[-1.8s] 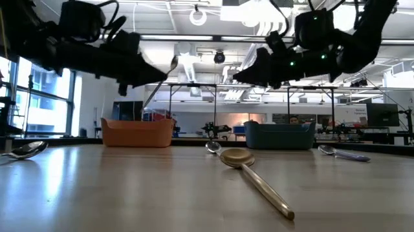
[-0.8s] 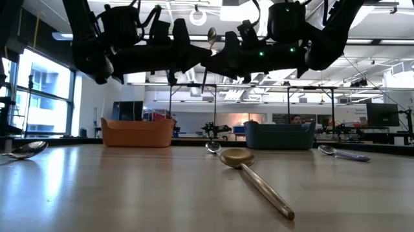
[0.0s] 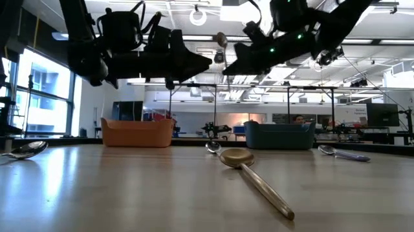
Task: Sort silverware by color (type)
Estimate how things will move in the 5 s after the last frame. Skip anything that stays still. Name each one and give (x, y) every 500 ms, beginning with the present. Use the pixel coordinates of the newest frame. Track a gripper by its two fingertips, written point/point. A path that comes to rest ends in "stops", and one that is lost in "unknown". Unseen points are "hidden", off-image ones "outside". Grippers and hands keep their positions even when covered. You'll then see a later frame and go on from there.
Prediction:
slim gold spoon: (225, 59) (253, 94) (276, 121) hidden hidden hidden hidden hidden hidden hidden hidden
silver spoon: (215, 149) (215, 149) (215, 149) (215, 149) (215, 149) (215, 149) (215, 149) (215, 149) (215, 150) (190, 135) (159, 116)
robot's left gripper: (209, 66)/(212, 61) (203, 78)/(206, 73) (203, 80)/(206, 76) (203, 83)/(206, 79) (203, 84)/(206, 80) (204, 98)/(205, 98) (201, 129)/(205, 126) (211, 149)/(217, 145) (216, 149)/(217, 149) (210, 101)/(210, 101) (142, 80)/(142, 80)
robot's right gripper: (223, 73)/(223, 73) (274, 111)/(274, 111) (284, 131)/(284, 131) (285, 132)/(285, 132) (287, 130)/(288, 128) (270, 99)/(270, 99) (248, 78)/(248, 78) (249, 79)/(249, 79) stops

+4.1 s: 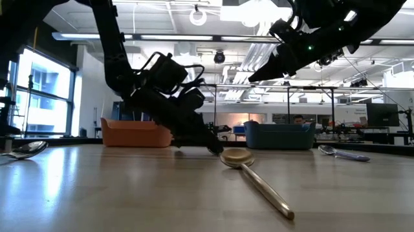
silver spoon: (215, 151) (184, 131) (152, 112) (135, 113) (126, 122) hidden hidden hidden hidden hidden hidden
gold spoon with round bowl: (253, 177) (253, 177) (253, 177) (253, 177) (253, 177) (253, 177) (253, 177) (253, 177) (254, 177) (262, 173) (272, 143)
robot's left gripper: (217, 147)/(218, 147) (198, 94)/(198, 94) (134, 84)/(134, 83) (123, 98)/(123, 98) (120, 111)/(120, 111) (119, 110)/(125, 108) (132, 106)/(138, 104) (140, 94)/(138, 90) (137, 91)/(132, 85) (134, 88)/(128, 83) (134, 88)/(130, 84)
robot's right gripper: (249, 80)/(249, 80) (250, 81)/(250, 81) (250, 81)/(250, 81) (250, 80)/(250, 80) (250, 80)/(250, 80) (253, 88)/(254, 88) (254, 109)/(252, 118) (241, 136)/(238, 146) (234, 151)/(236, 159) (237, 156)/(238, 156) (230, 80)/(230, 80)

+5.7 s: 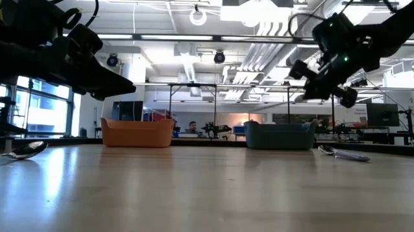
gold spoon with round bowl: (287, 101) (290, 120) (292, 125) hidden hidden hidden hidden hidden hidden hidden hidden
robot's left gripper: (135, 89)/(131, 85) (135, 89)/(131, 85) (132, 99)/(128, 96) (129, 105)/(125, 102) (108, 112)/(106, 111) (22, 113)/(19, 108) (35, 129)/(32, 128) (47, 135)/(41, 136) (47, 139)/(41, 138) (45, 149)/(33, 149) (37, 153)/(30, 153)
robot's right gripper: (303, 97)/(303, 97) (309, 117)/(309, 117) (312, 121)/(312, 121) (301, 113)/(308, 117) (282, 76)/(282, 76) (273, 67)/(273, 67) (274, 62)/(274, 62) (276, 58)/(276, 58) (275, 58)/(275, 58) (275, 58)/(275, 58) (273, 52)/(273, 52)

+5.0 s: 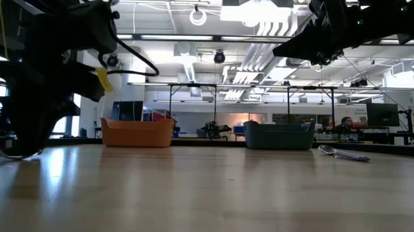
silver spoon with orange handle: (19, 153) (29, 149) (133, 109) (136, 110) (137, 118) (136, 127) hidden hidden hidden hidden hidden
silver spoon with purple handle: (343, 154) (343, 154) (343, 154) (343, 154) (343, 154) (343, 154) (343, 154) (343, 154) (343, 154) (340, 154) (330, 153)
robot's left gripper: (37, 153)/(30, 153) (62, 130)/(61, 130) (119, 95)/(119, 95) (119, 81)/(119, 81) (127, 110)/(127, 110) (126, 122)/(127, 122) (121, 104)/(126, 104) (152, 72)/(155, 72) (140, 76)/(141, 73) stops
robot's right gripper: (273, 52)/(273, 52) (273, 52)/(273, 52) (273, 52)/(273, 52) (273, 52)/(273, 52) (273, 52)/(273, 52) (274, 53)/(274, 53) (276, 62)/(276, 62) (320, 99)/(320, 99) (349, 133)/(356, 134) (335, 150)/(343, 150) (322, 149)/(331, 150)

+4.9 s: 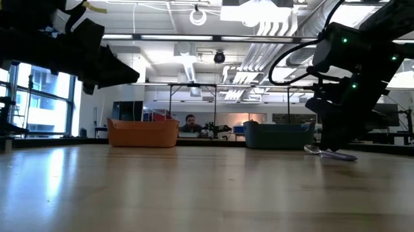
silver spoon with purple handle: (330, 153) (330, 153) (338, 154) (355, 118) (372, 82) (389, 46) hidden hidden hidden hidden hidden
robot's right gripper: (323, 150)/(331, 150) (315, 148)/(323, 148) (323, 158)/(329, 158) (328, 148)/(329, 148) (331, 101)/(331, 101) (403, 42)/(403, 43) outside outside outside outside (352, 67)/(352, 67)

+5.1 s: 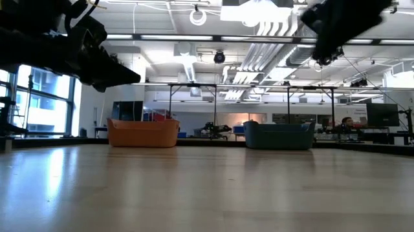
robot's left gripper: (140, 79)/(139, 78) (142, 65)/(142, 65) (138, 50)/(138, 50) (131, 49)/(131, 48) (113, 44)/(113, 44) (112, 60)/(112, 59) (113, 64)/(113, 63) (114, 67)/(113, 67) stops
robot's right gripper: (322, 60)/(322, 60) (269, 58)/(269, 58) (297, 56)/(297, 56) (312, 51)/(312, 51) (317, 46)/(317, 46) (315, 57)/(315, 57) (314, 70)/(314, 70) stops

